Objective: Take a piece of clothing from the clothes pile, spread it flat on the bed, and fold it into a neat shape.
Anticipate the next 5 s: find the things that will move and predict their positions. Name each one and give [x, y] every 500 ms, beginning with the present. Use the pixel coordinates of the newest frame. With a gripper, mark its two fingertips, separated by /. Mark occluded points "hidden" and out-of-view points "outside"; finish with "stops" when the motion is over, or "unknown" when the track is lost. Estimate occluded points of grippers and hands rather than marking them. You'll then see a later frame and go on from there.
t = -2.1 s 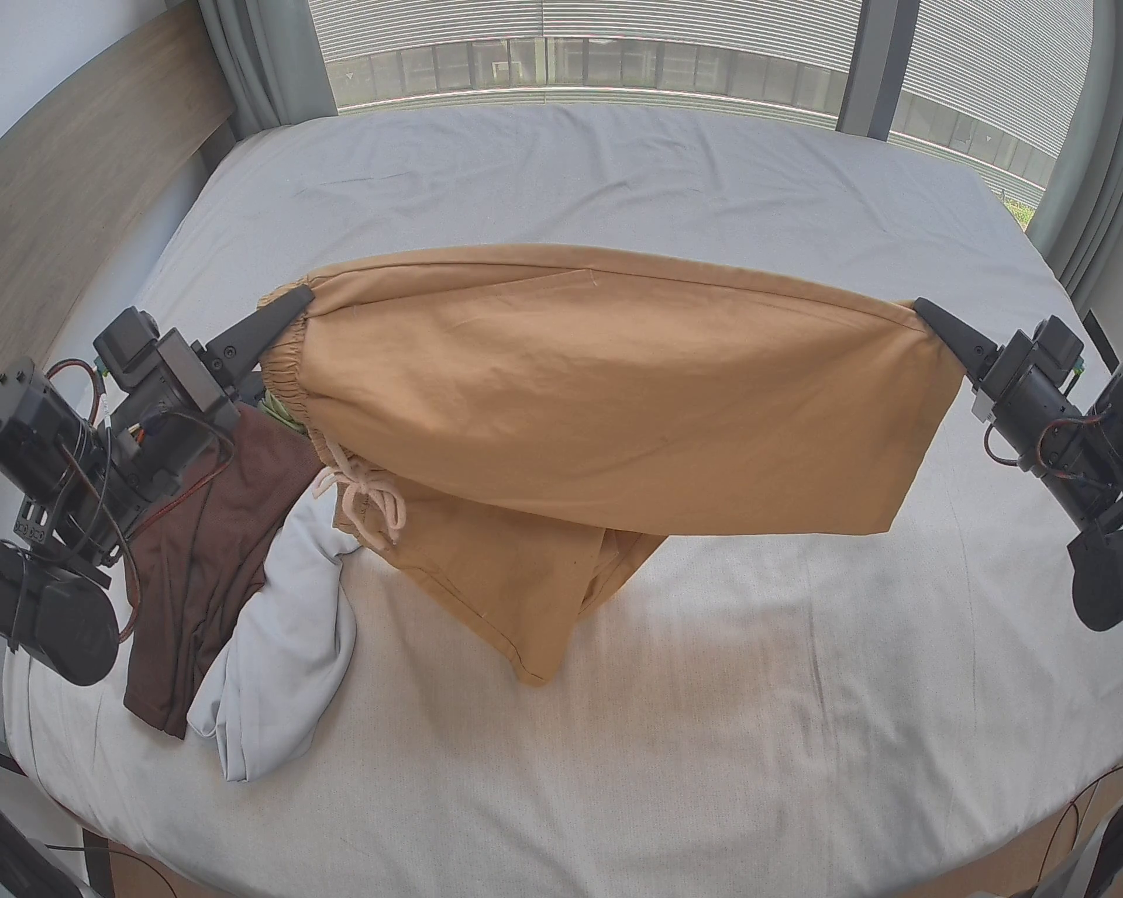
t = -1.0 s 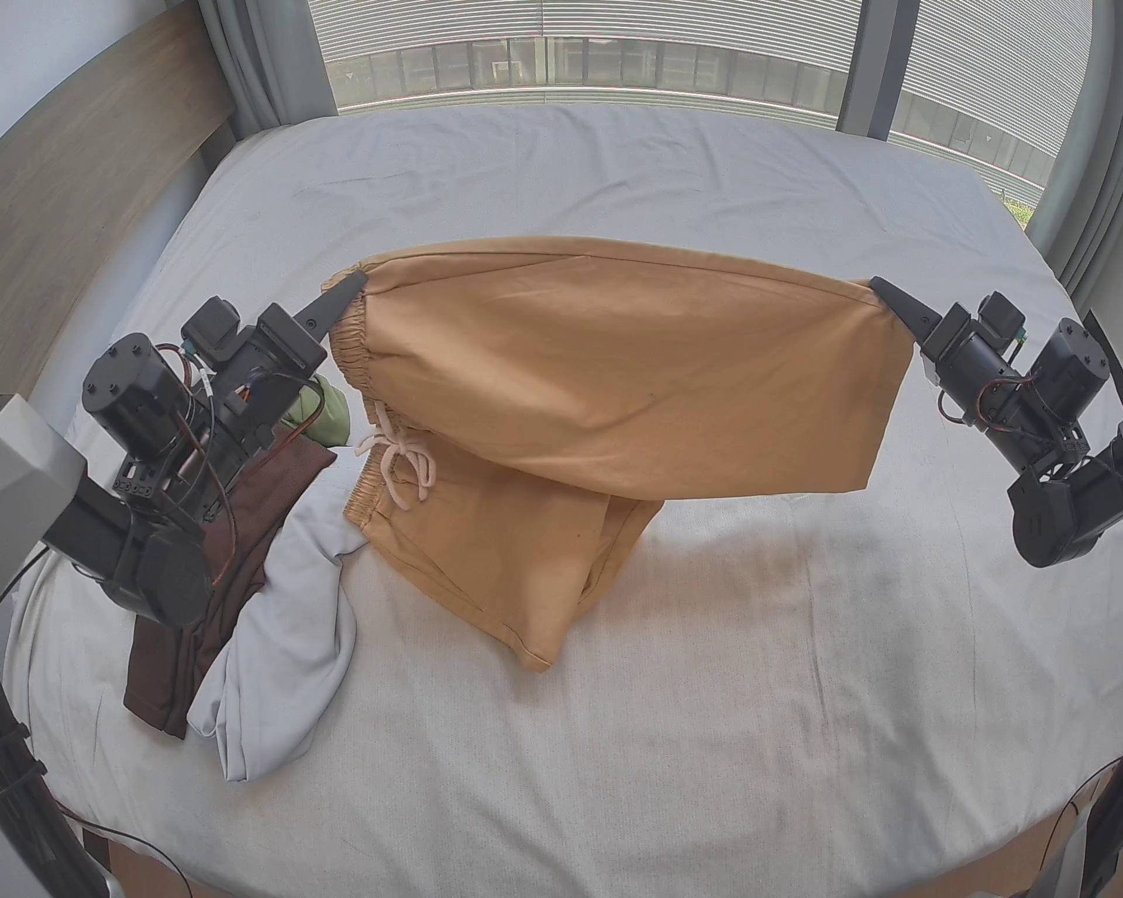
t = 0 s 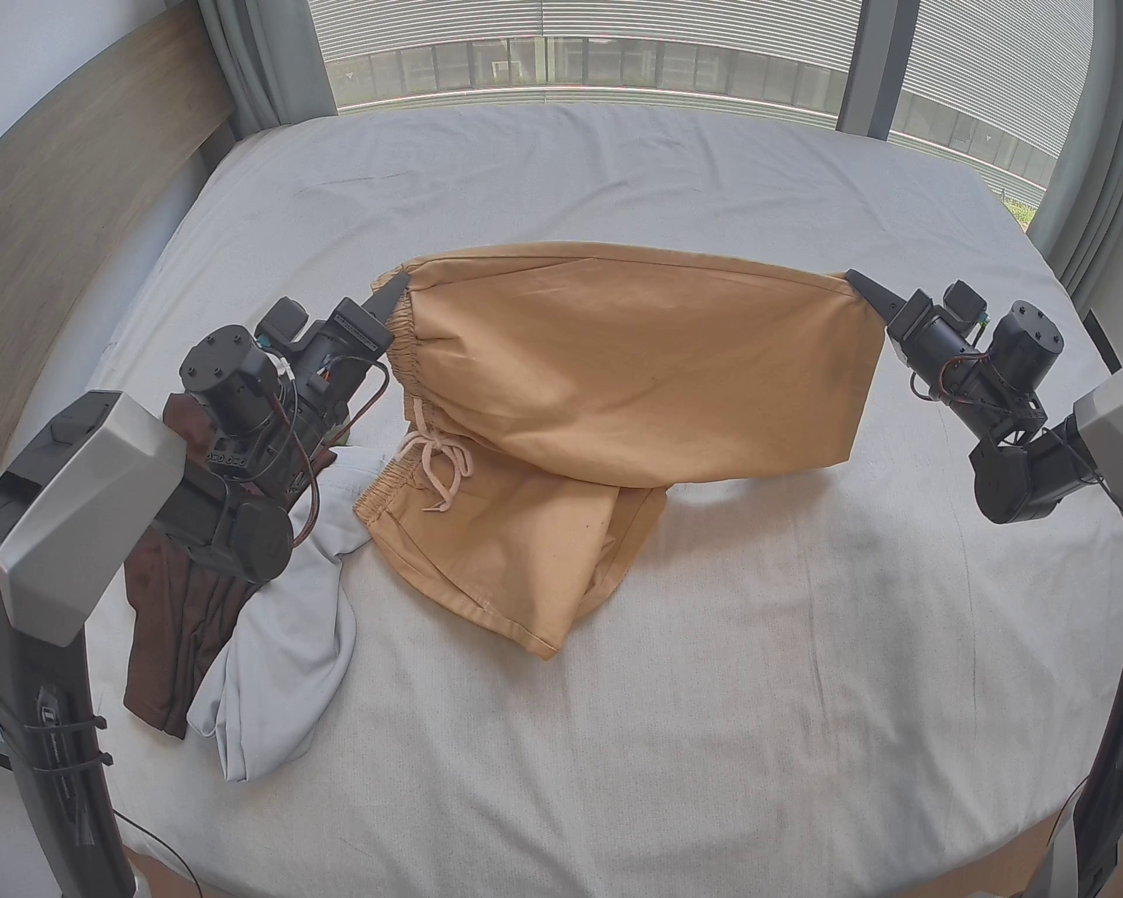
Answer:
tan drawstring shorts: [597, 405] [593, 417] [572, 445] stops
robot's left gripper: [400, 280]/[402, 277] [405, 293]/[414, 283] [390, 322]/[428, 281] [354, 376]/[395, 335] [345, 442]/[390, 417] [363, 459]/[409, 437] [367, 460]/[413, 438] [371, 461]/[418, 440] [373, 463]/[420, 442] stops
robot's right gripper: [854, 271]/[855, 273] [839, 264]/[848, 278] [813, 276]/[838, 307] [773, 348]/[803, 373] [695, 494]/[736, 504] [631, 554]/[677, 575] [602, 567]/[649, 585] [598, 570]/[632, 581] [610, 568]/[612, 568] [569, 584]/[617, 597] [552, 576]/[607, 590]

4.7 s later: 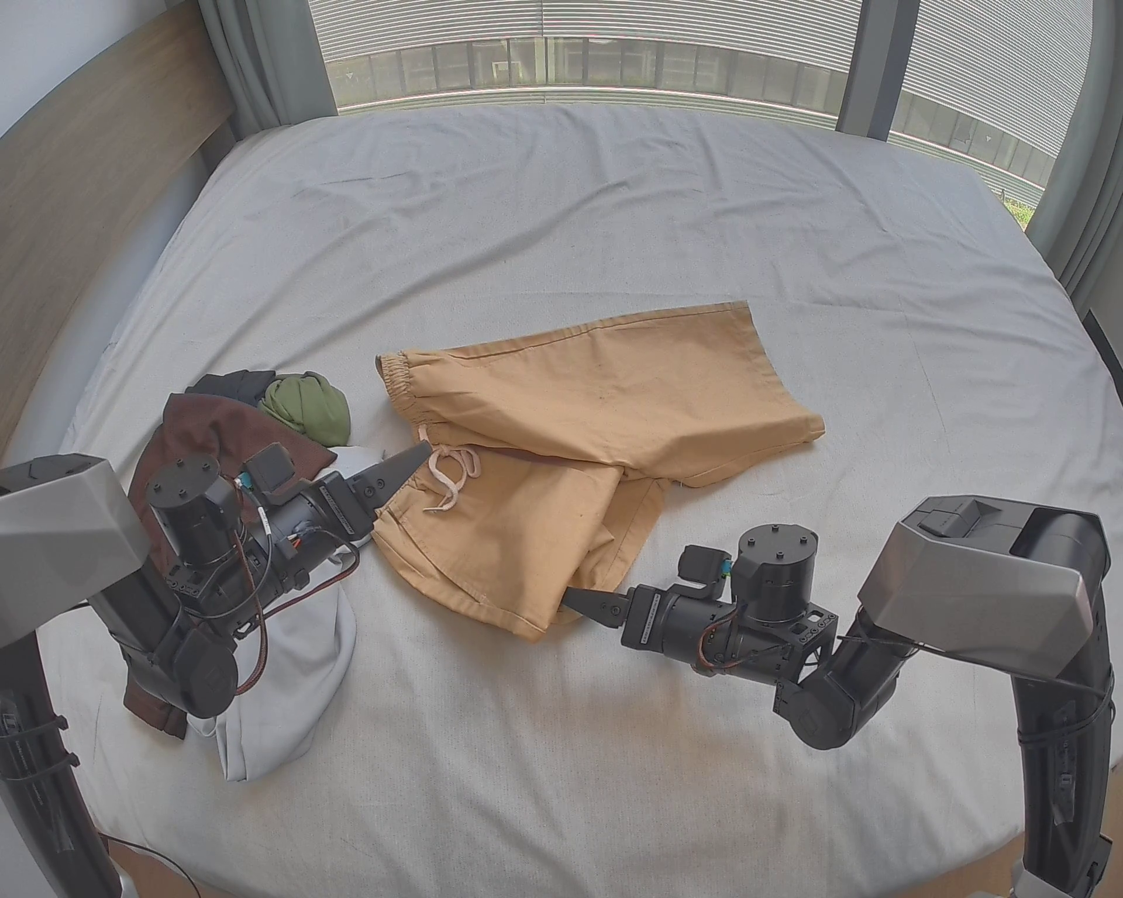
tan drawstring shorts: [568, 445] [568, 445] [572, 449] [576, 456] [578, 457] [581, 459] stops
robot's right gripper: [555, 588]/[607, 599] [557, 574]/[599, 584] [590, 587]/[593, 588] [689, 566]/[692, 567] [751, 544]/[753, 546] [749, 537]/[761, 544] [696, 572]/[745, 579] [715, 592]/[721, 592] [757, 594]/[760, 595] [803, 584]/[806, 585] [787, 625]/[789, 626]

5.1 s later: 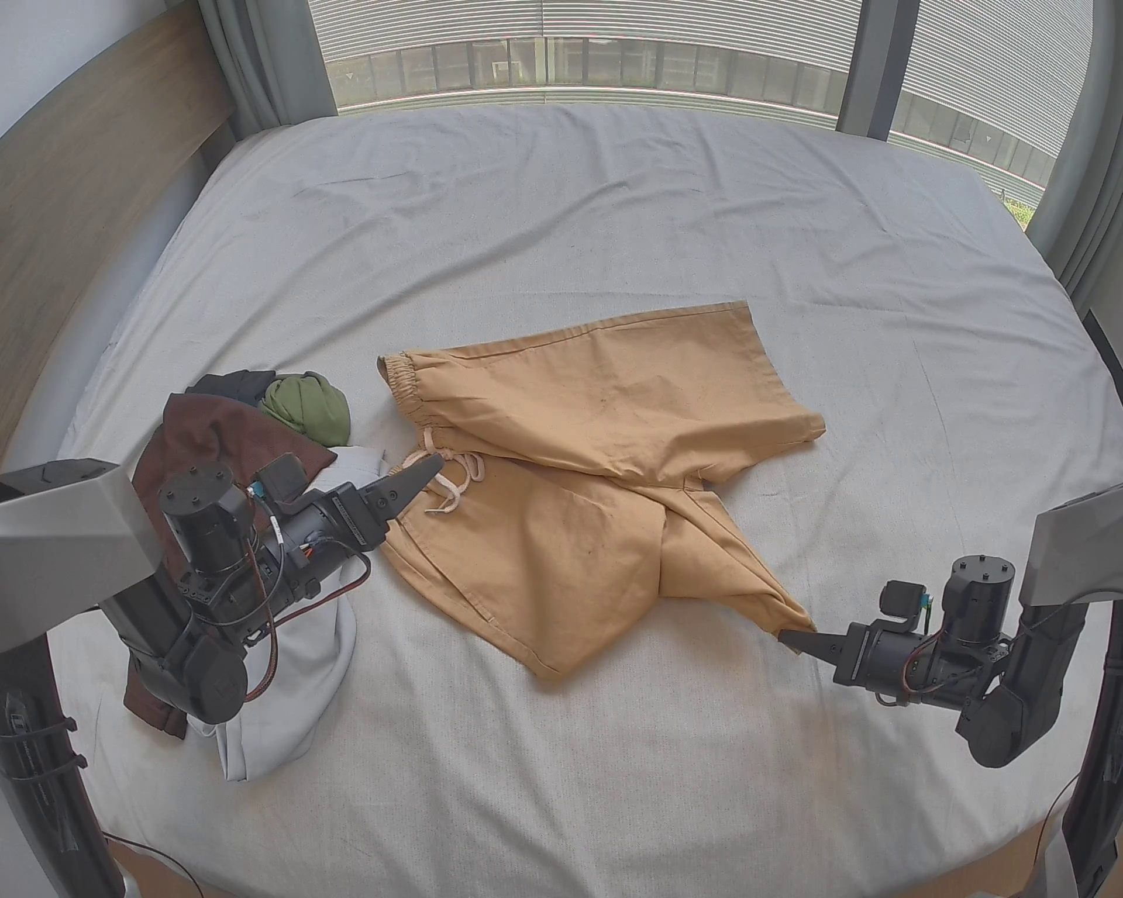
robot's right gripper: [783, 632]/[786, 632] [806, 595]/[806, 597] [826, 568]/[826, 571] [803, 572]/[817, 592] [745, 609]/[776, 615] [704, 614]/[744, 612] [645, 621]/[691, 615] [655, 619]/[706, 614] [683, 627]/[739, 605] [660, 633]/[717, 604] [601, 641]/[657, 617]

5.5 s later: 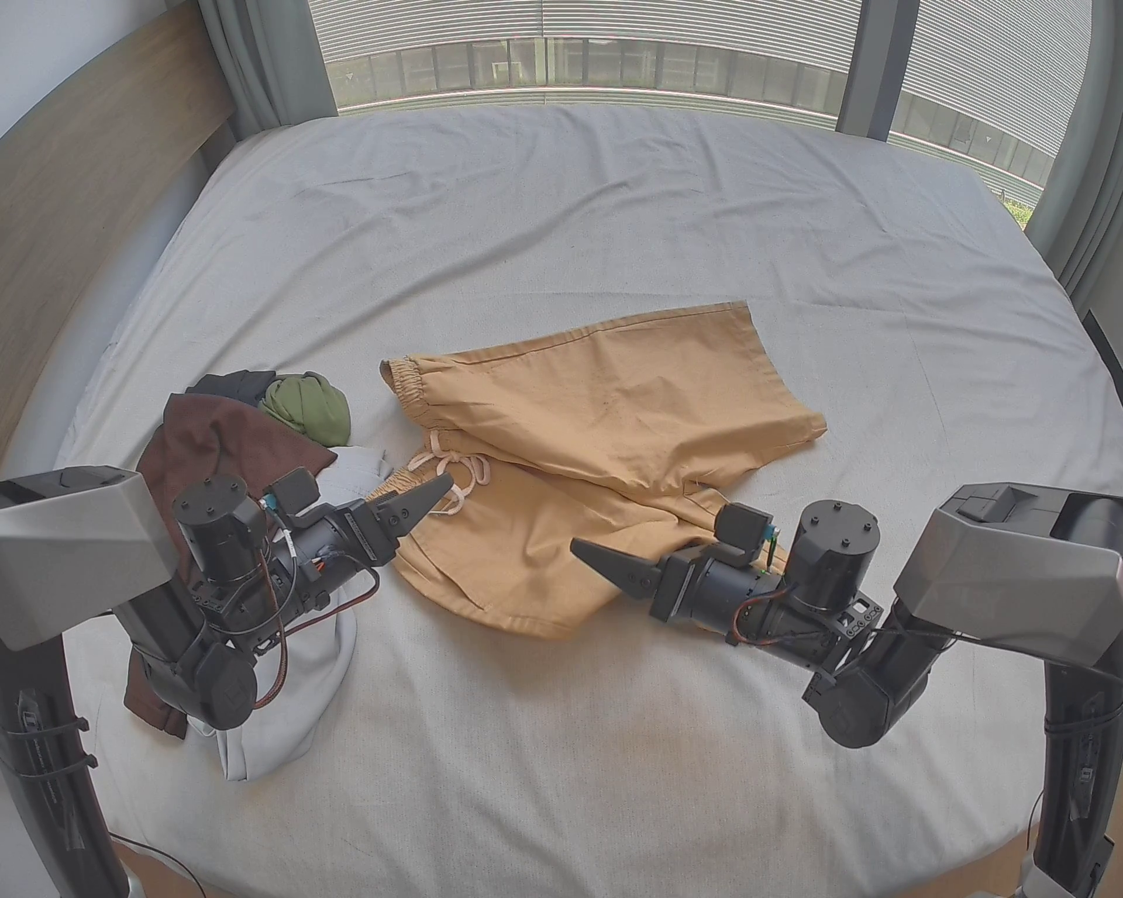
tan drawstring shorts: [591, 458] [595, 448] [599, 439] [602, 440] [604, 442] [604, 442] [604, 441] [604, 441] [607, 443] [610, 466] [619, 476]
robot's right gripper: [576, 540]/[628, 533] [591, 483]/[641, 486] [605, 453]/[655, 462] [607, 425]/[660, 439] [640, 509]/[700, 522] [633, 566]/[694, 576] [627, 536]/[685, 551] [647, 538]/[674, 545] [677, 553]/[680, 554] [772, 569]/[774, 570] [824, 597]/[826, 599]

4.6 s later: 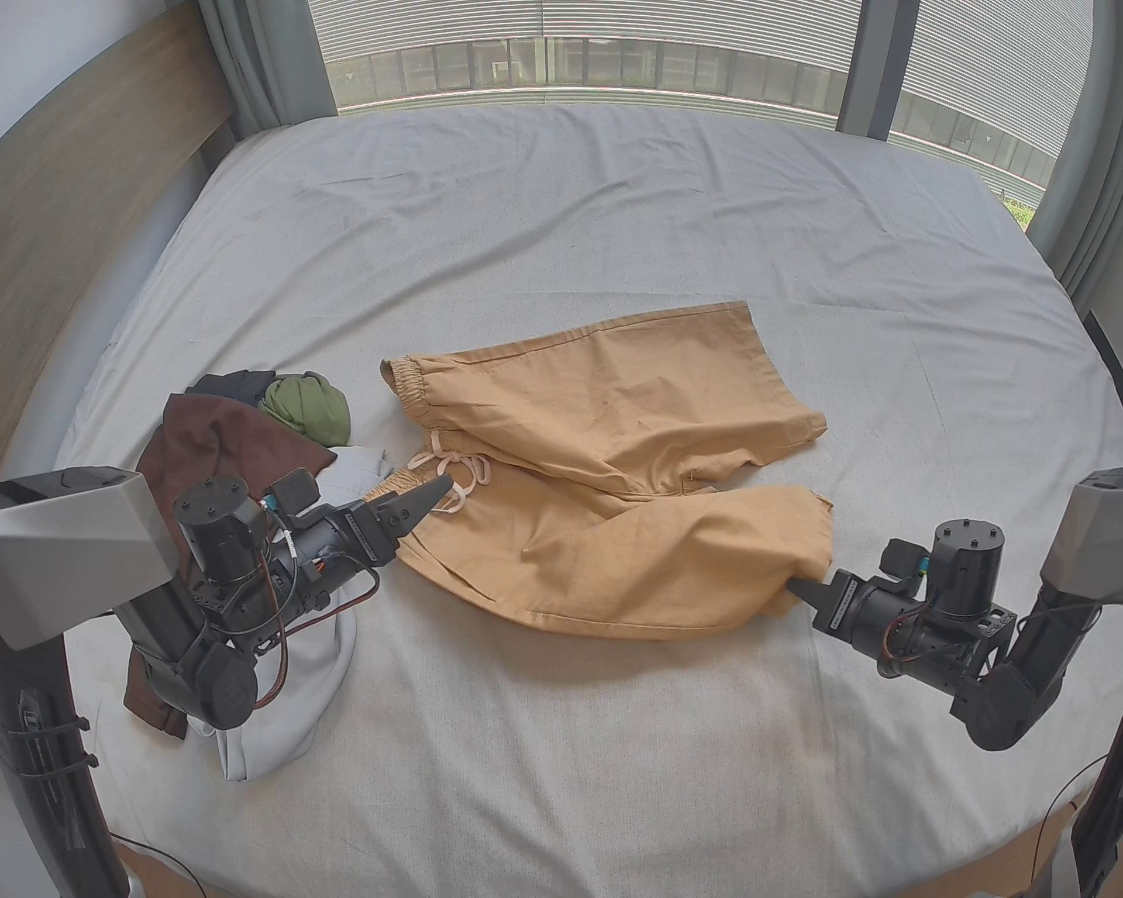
tan drawstring shorts: [611, 472] [621, 478] [623, 480] [623, 481] [623, 482] [623, 486] stops
robot's left gripper: [395, 494]/[447, 480] [395, 495]/[446, 480] [394, 497]/[446, 484] [394, 498]/[446, 485] [394, 498]/[446, 486] [394, 497]/[446, 484] [393, 496]/[446, 483] [393, 496]/[446, 483] [377, 531]/[426, 515] [378, 536]/[424, 517] [395, 521]/[422, 509]
robot's right gripper: [791, 576]/[793, 577] [827, 599]/[829, 601] [807, 578]/[835, 594] [772, 628]/[816, 642] [760, 614]/[805, 615] [757, 640]/[797, 638] [758, 653]/[797, 652] [780, 663]/[783, 663] [790, 678]/[792, 678] [796, 673]/[798, 673] [802, 668]/[805, 668]

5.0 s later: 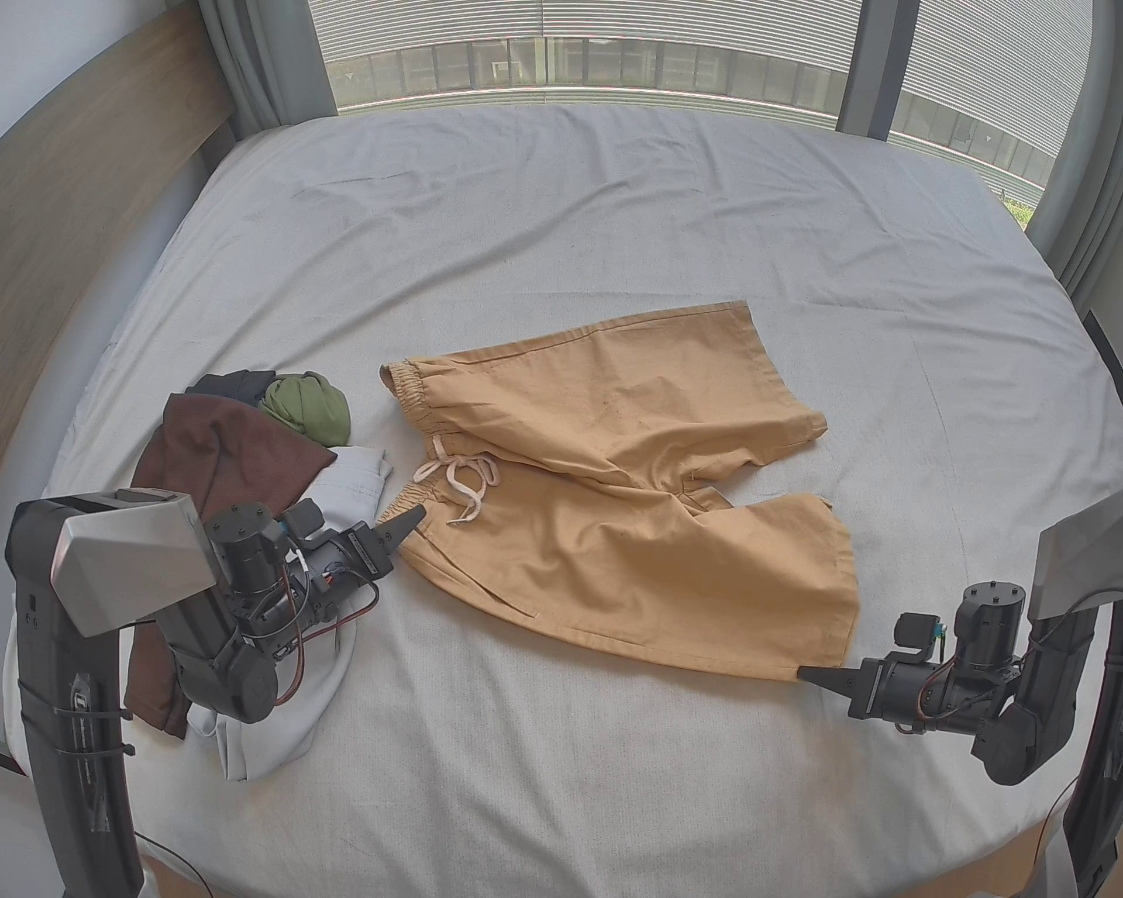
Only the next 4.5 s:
tan drawstring shorts: [625, 491] [620, 509] [616, 526] [613, 532] stops
robot's left gripper: [395, 521]/[422, 509] [399, 539]/[403, 537] [362, 610]/[365, 609] [349, 641]/[354, 641] [343, 649]/[367, 648] [318, 589]/[368, 576] [321, 552]/[370, 541] [326, 547]/[375, 536] [335, 555]/[384, 546] [338, 562]/[389, 553]
robot's right gripper: [802, 668]/[805, 668] [811, 678]/[813, 677] [827, 706]/[829, 706] [821, 738]/[823, 737] [818, 732]/[828, 730] [831, 661]/[871, 658] [831, 558]/[868, 562] [820, 538]/[855, 548] [836, 539]/[838, 540] [846, 518]/[848, 519]

